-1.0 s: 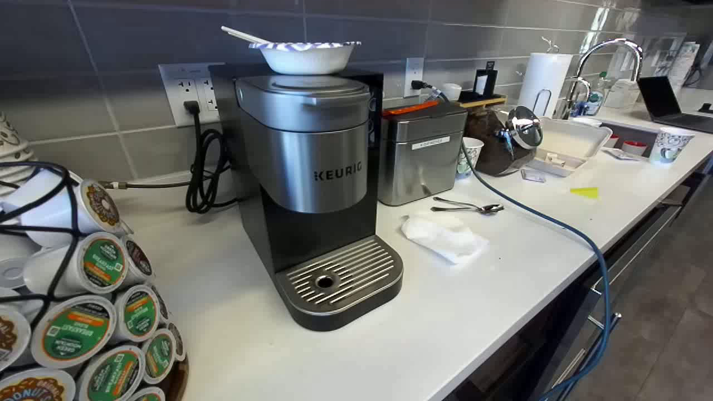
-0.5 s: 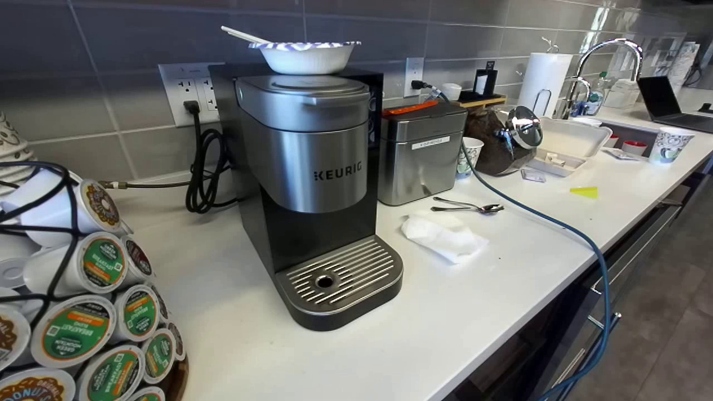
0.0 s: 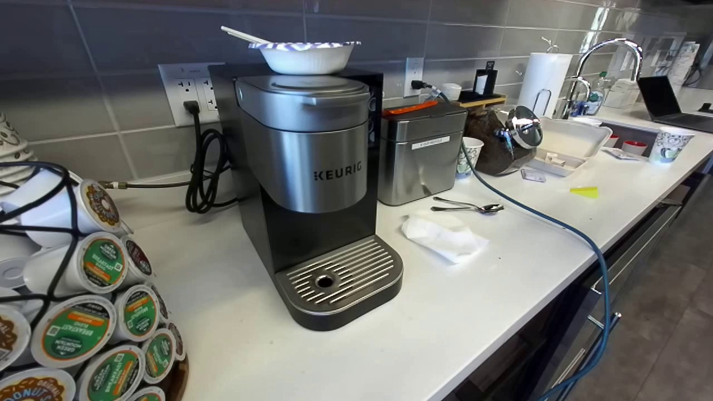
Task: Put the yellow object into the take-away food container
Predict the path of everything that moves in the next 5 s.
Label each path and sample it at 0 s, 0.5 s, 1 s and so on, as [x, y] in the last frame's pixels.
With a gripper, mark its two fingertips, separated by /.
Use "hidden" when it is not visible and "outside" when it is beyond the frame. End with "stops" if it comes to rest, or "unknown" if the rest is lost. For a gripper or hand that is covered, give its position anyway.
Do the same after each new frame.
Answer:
yellow packet: [585, 193] [585, 193] [585, 193] [585, 193] [585, 193] [585, 179] [584, 160] [584, 141] [576, 124] [569, 127] [562, 139]
gripper: outside [674, 138]/[681, 154] [658, 144]/[666, 158] [627, 165]/[634, 180] [601, 175]/[605, 191] [594, 179]/[596, 193] [589, 189]/[590, 194] [593, 149]/[592, 154] [585, 126]/[583, 129] [582, 129]/[578, 132] [568, 140]/[561, 143]

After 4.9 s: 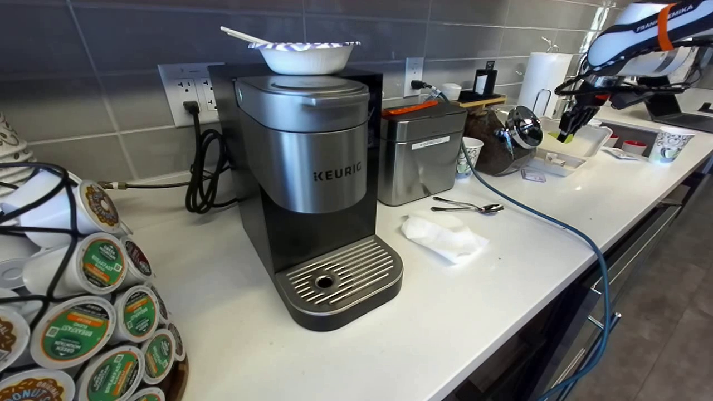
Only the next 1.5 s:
yellow packet: [560, 136] [568, 156] [569, 166] [569, 166]
gripper: [568, 138]/[562, 141] [578, 157]/[569, 159] [589, 141]/[569, 144] [628, 116]/[608, 120]

